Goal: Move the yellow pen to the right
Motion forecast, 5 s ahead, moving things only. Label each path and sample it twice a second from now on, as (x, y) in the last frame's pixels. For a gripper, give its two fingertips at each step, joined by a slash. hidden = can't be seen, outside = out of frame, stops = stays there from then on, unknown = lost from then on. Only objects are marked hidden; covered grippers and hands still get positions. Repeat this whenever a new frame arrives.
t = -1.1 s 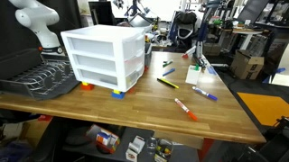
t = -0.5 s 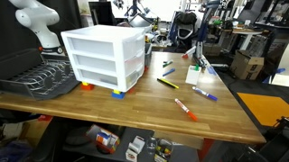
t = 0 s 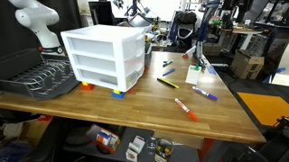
gripper: (237, 22)/(226, 22) (235, 22)/(225, 22) (200, 38)/(191, 44) (189, 57)/(180, 65) (184, 67)/(175, 74) (184, 68)/(175, 75) (182, 77)/(172, 83) (177, 78)/(168, 84) (174, 79)/(165, 85) (169, 81)/(165, 84) (168, 82)/(167, 82)

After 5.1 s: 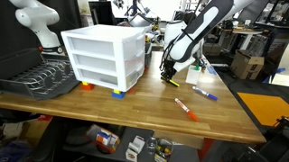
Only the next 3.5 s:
yellow pen: (171, 81) (173, 77) (174, 71) (177, 61) (183, 54) (191, 56) (200, 73) (205, 84)
gripper: (169, 81)/(168, 82) (173, 77)/(172, 78) (174, 72)/(172, 73) (176, 59)/(174, 60) (184, 54)/(182, 54) (191, 52)/(189, 52) (200, 63)/(198, 62) (207, 89)/(204, 89)

